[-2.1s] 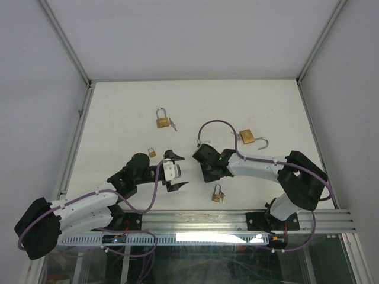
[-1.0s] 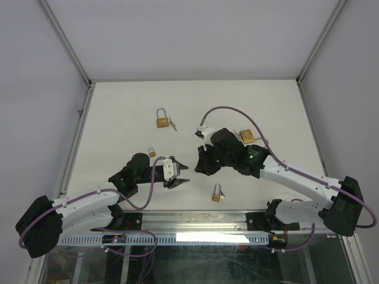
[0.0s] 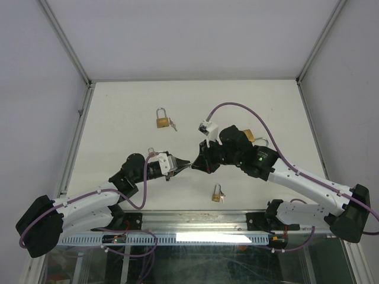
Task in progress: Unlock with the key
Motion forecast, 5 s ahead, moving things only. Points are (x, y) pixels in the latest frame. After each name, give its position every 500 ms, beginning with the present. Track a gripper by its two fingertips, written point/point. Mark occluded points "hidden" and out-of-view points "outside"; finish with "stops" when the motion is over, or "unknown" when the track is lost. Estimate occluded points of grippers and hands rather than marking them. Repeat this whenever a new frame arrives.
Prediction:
robot's left gripper: (190, 162)/(191, 164) (191, 165)/(192, 169) (191, 169)/(192, 172) (191, 164)/(192, 167) (190, 161)/(191, 165) (190, 160)/(192, 167) (191, 162)/(192, 167) (191, 160)/(192, 164) stops

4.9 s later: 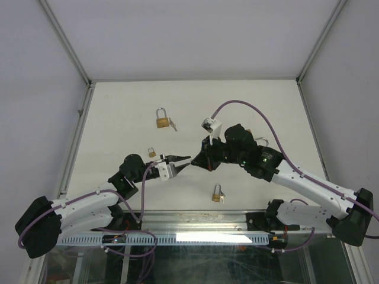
small silver keys on a ring: (191, 164) (191, 164) (193, 166) (193, 165) (191, 164) (190, 163) (190, 163) (191, 164) (188, 165) (182, 154) (182, 153)
robot's left gripper: (191, 157)/(192, 161) (191, 153)/(193, 159) (193, 157)/(194, 164) (193, 157)/(194, 166) (193, 156)/(195, 164) (193, 158)/(194, 161) (193, 160)/(193, 161) (192, 163)/(192, 164) (188, 167)/(188, 168) (180, 146)/(180, 147) (181, 141)/(181, 141)
robot's right gripper: (192, 162)/(192, 162) (192, 162)/(192, 162) (192, 161)/(192, 161) (192, 161)/(192, 161) (191, 161)/(191, 161) (189, 161)/(189, 161) (191, 161)/(191, 161) (192, 165)/(192, 164) (195, 166)/(199, 162) (189, 155)/(195, 150) (185, 148)/(190, 143)

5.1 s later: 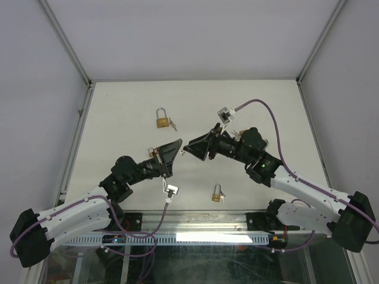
small silver keys on a ring: (182, 153) (182, 157) (182, 156) (184, 157) (191, 167) (191, 169) (187, 171) (187, 171) (187, 171) (187, 172) (183, 167)
robot's left gripper: (182, 141)/(182, 141) (183, 142)/(183, 142) (183, 142)/(182, 142) (182, 140)/(182, 145) (180, 142)/(180, 163) (182, 163)/(181, 167) (183, 160)/(183, 160) (182, 161)/(183, 160) (185, 163)/(185, 163) (184, 164)/(184, 164) (180, 160)/(180, 161)
robot's right gripper: (184, 147)/(189, 142) (179, 151)/(182, 147) (179, 151)/(179, 151) (181, 151)/(181, 151) (190, 165)/(190, 165) (186, 166)/(186, 166) (184, 169)/(184, 169) (185, 169)/(185, 169) (184, 168)/(184, 168) (183, 169)/(183, 169) (188, 165)/(194, 158)

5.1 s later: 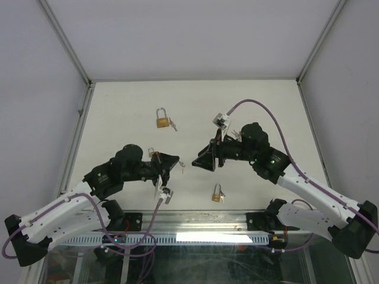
small silver keys on a ring: (182, 165) hidden (177, 181) (177, 180) (177, 180) (178, 179) (178, 179) (179, 179) (179, 179) (179, 178) (186, 175)
robot's left gripper: (179, 159)/(179, 160) (171, 179)/(171, 180) (174, 181)/(174, 181) (174, 180)/(174, 181) (175, 180)/(175, 181) (176, 179)/(176, 180) (177, 179)/(177, 180) (176, 180)/(176, 181) (176, 180)/(176, 181) (176, 180)/(176, 181) (167, 155)/(171, 177)
robot's right gripper: (192, 163)/(197, 155) (188, 175)/(192, 163) (176, 183)/(177, 171) (175, 180)/(175, 176) (176, 181)/(177, 174) (177, 178)/(177, 178) (178, 179)/(178, 178) (179, 184)/(180, 174) (178, 181)/(178, 179) (178, 177)/(178, 177) (187, 170)/(187, 170)

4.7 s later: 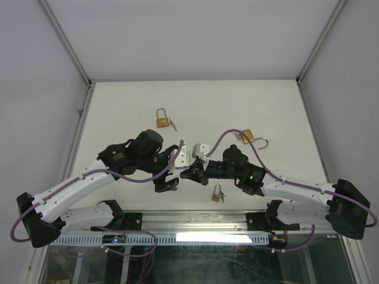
small brass padlock: hidden hidden hidden hidden hidden hidden hidden (181, 152) (183, 150) (186, 145) (188, 144)
small silver keys on a ring: (180, 177) (192, 173) (198, 175) (198, 176) (200, 177) (203, 176) (210, 173) (217, 172) (210, 166) (203, 156) (202, 153)
robot's left gripper: (177, 168)/(177, 189) (153, 141)/(162, 158) (146, 142)/(155, 157) (147, 149)/(154, 161) (152, 152)/(154, 157) (154, 155)/(155, 156) (168, 138)/(169, 140) (185, 153)/(183, 155) (183, 159)/(181, 161) (190, 144)/(189, 147) (194, 143)/(193, 145)
robot's right gripper: (180, 175)/(180, 175) (192, 172)/(193, 171) (198, 172)/(198, 172) (197, 174)/(197, 174) (198, 175)/(198, 174) (200, 175)/(201, 175) (203, 164)/(203, 164) (218, 168)/(218, 167) (207, 163)/(207, 163) (203, 151)/(203, 151) (200, 147)/(200, 147)

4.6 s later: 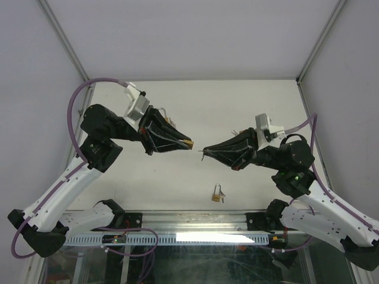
small silver keys on a ring: (203, 154) (201, 152) (200, 150) (200, 150) (199, 147) (197, 146) (196, 148) (198, 146) (200, 151) (206, 154) (208, 151)
robot's left gripper: (191, 142)/(190, 145) (194, 143)/(193, 145) (194, 143)/(193, 145) (194, 143)/(193, 145) (192, 141)/(192, 143) (191, 141)/(190, 143) (189, 150)/(188, 153) (190, 141)/(190, 143) (191, 138)/(191, 141) (192, 146)/(192, 148) (196, 145)/(195, 148)
robot's right gripper: (203, 149)/(203, 149) (201, 147)/(201, 146) (201, 146)/(201, 146) (200, 145)/(201, 144) (198, 143)/(198, 143) (195, 143)/(195, 143) (195, 150)/(195, 150) (198, 142)/(198, 142) (197, 140)/(197, 140) (212, 150)/(212, 150) (208, 147)/(209, 146)

